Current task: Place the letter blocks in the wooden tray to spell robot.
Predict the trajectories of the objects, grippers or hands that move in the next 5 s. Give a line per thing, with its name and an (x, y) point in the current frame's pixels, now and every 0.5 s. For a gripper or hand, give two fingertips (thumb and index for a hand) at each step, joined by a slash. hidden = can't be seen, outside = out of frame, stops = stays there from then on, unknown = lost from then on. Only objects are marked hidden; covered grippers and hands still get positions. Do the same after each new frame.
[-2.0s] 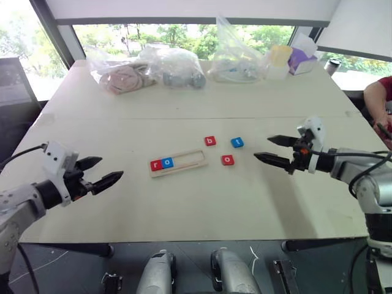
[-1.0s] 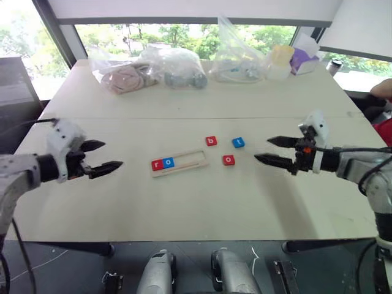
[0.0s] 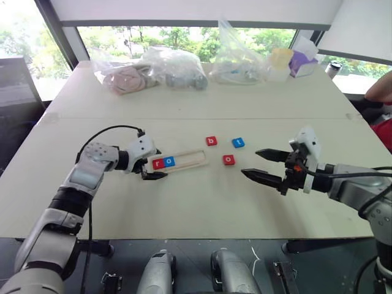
wooden tray: (179, 162) (178, 161) (189, 157) (191, 161) (178, 160) stops
red letter r block: (158, 164) (158, 163) (168, 156) (171, 157) (157, 159) stops
blue letter o block: (169, 161) (170, 160) (179, 156) (182, 158) (168, 159) stops
red letter b block: (211, 141) (209, 142) (215, 142) (214, 142) (200, 140) (203, 140) (205, 139) (249, 138) (266, 177) (254, 180) (255, 180)
red letter o block: (228, 160) (227, 159) (232, 160) (232, 160) (218, 158) stops
blue letter t block: (238, 143) (236, 143) (242, 143) (241, 144) (227, 140) hidden hidden (230, 141) stops
left gripper: (168, 175)/(162, 153) (168, 173)/(163, 157) (175, 167)/(175, 151) (176, 171)/(178, 150) (153, 165)/(151, 145) (145, 147)/(128, 132) (146, 147)/(126, 133) (164, 149)/(148, 131) (172, 157)/(160, 136) (167, 162)/(156, 142) (159, 174)/(152, 151)
right gripper: (241, 170)/(255, 153) (242, 166)/(257, 148) (243, 167)/(258, 150) (244, 167)/(260, 151) (221, 142)/(239, 132) (197, 143)/(211, 130) (200, 141)/(210, 136) (244, 139)/(254, 135) (258, 172)/(274, 169) (245, 165)/(268, 160) (247, 167)/(267, 159)

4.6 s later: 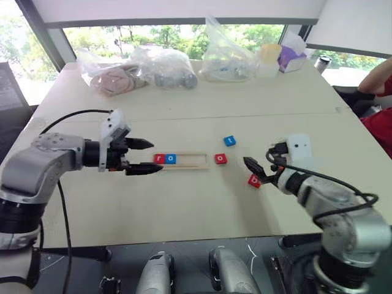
red letter b block: (255, 181) (256, 180) (256, 179) (231, 172) (189, 161) (181, 157) (182, 158) (182, 158) (180, 157) (181, 157) (184, 157)
red letter o block: (221, 159) (221, 159) (221, 159) (221, 159) (221, 159) (219, 159) (220, 158) (220, 158) (218, 157) (221, 158) (236, 163)
left gripper: (164, 167)/(154, 145) (158, 176)/(151, 152) (153, 185)/(148, 159) (139, 184)/(133, 159) (120, 182)/(111, 159) (122, 183)/(111, 160) (126, 175)/(114, 154) (139, 158)/(127, 138) (164, 146)/(150, 126) (161, 148)/(148, 128) (161, 154)/(149, 134)
right gripper: (243, 157)/(271, 150) (248, 170)/(266, 161) (252, 182)/(261, 172) (228, 177)/(234, 166) (189, 167)/(191, 154) (180, 165)/(182, 149) (187, 163)/(191, 141) (206, 153)/(218, 133) (218, 160)/(239, 150) (215, 162)/(232, 152) (231, 167)/(242, 160)

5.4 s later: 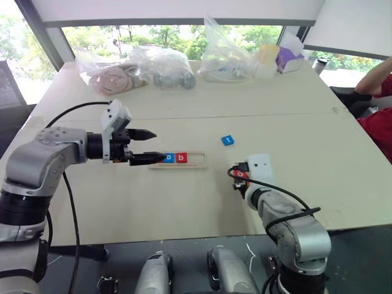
red letter o block: (240, 175) (240, 175) (238, 175) (240, 175) (228, 170) (198, 155) (198, 153) (196, 155) (194, 157) (191, 157) (190, 158)
left gripper: (167, 157)/(157, 136) (164, 160)/(157, 138) (157, 186)/(159, 155) (160, 194)/(161, 161) (154, 184)/(154, 154) (121, 171)/(114, 146) (128, 177)/(120, 152) (130, 176)/(122, 152) (133, 174)/(124, 151) (135, 173)/(126, 150) (136, 172)/(126, 149)
right gripper: (234, 179)/(246, 173) (231, 174)/(249, 165) (245, 183)/(250, 157) (237, 185)/(235, 167) (225, 176)/(228, 164) (194, 161)/(197, 149) (194, 158)/(198, 147) (193, 160)/(196, 148) (190, 162)/(194, 150) (187, 163)/(191, 151) (186, 164)/(190, 150)

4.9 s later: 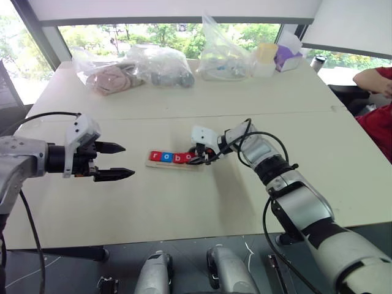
wooden tray: (175, 160) (176, 163) (178, 165) (177, 165) (175, 165) (176, 167) (174, 167) (172, 168) (175, 167) stops
red letter o block: (190, 157) (190, 160) (192, 162) (191, 162) (189, 163) (188, 168) (185, 168) (184, 168) (187, 167) stops
blue letter t block: hidden hidden (230, 140) hidden hidden hidden hidden (226, 139) (250, 158) (254, 173) (254, 175)
dark phone: hidden (374, 103) (383, 104) (380, 102) (377, 101) (377, 101) (372, 100) (370, 100) (375, 101) (378, 102) (378, 102)
left gripper: (135, 172)/(126, 149) (136, 171)/(127, 149) (138, 170)/(129, 148) (145, 173)/(140, 149) (147, 172)/(141, 149) (147, 168)/(139, 146) (153, 155)/(144, 133) (156, 151)/(146, 128) (164, 158)/(158, 133) (167, 158)/(162, 133) (165, 164)/(161, 138)
right gripper: (186, 163)/(190, 151) (186, 166)/(188, 147) (185, 137)/(192, 116) (194, 147)/(205, 127) (194, 157)/(204, 136) (198, 152)/(208, 133) (209, 146)/(221, 132) (220, 140)/(231, 133) (244, 160)/(256, 155) (240, 168)/(261, 162) (240, 175)/(259, 164)
hand on the left: outside (369, 104)/(363, 112) (375, 105)/(368, 113) (373, 103)/(368, 110) (370, 100)/(365, 105) (370, 100)/(365, 105) (365, 97)/(360, 103) (362, 96)/(357, 102) (367, 98)/(362, 104) (370, 98)/(364, 104) (370, 99)/(365, 104)
hand on the right: outside (372, 108)/(359, 113) (379, 110)/(371, 110) (377, 108)/(370, 110) (375, 107)/(368, 108) (375, 107)/(369, 108) (370, 106)/(364, 106) (367, 105)/(361, 106) (372, 107)/(366, 107) (375, 108)/(368, 107) (376, 108)/(369, 107)

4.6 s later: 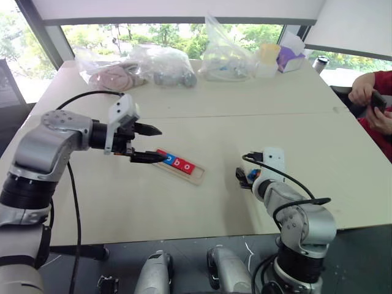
blue letter t block: (254, 175) (254, 175) (254, 175) (253, 176) (231, 160) (231, 165) (229, 166) (229, 166) (219, 163) (207, 164) (203, 167)
left gripper: (167, 158)/(162, 133) (164, 165)/(160, 139) (162, 172)/(159, 146) (161, 169)/(157, 144) (168, 167)/(164, 142) (167, 167)/(165, 142) (163, 183)/(165, 153) (158, 183)/(156, 155) (147, 180)/(144, 154) (141, 180)/(138, 154) (144, 179)/(140, 153)
right gripper: (238, 168)/(260, 163) (241, 176)/(258, 164) (244, 184)/(257, 166) (243, 179)/(255, 170) (223, 155)/(237, 151) (229, 152)/(248, 146) (239, 171)/(249, 154) (228, 178)/(233, 158) (216, 171)/(221, 156) (204, 170)/(211, 158) (200, 173)/(208, 161)

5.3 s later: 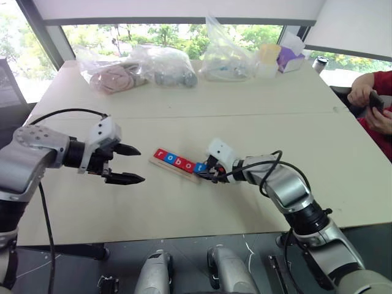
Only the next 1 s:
right gripper: (196, 174)/(205, 162) (193, 170)/(203, 154) (189, 167)/(201, 146)

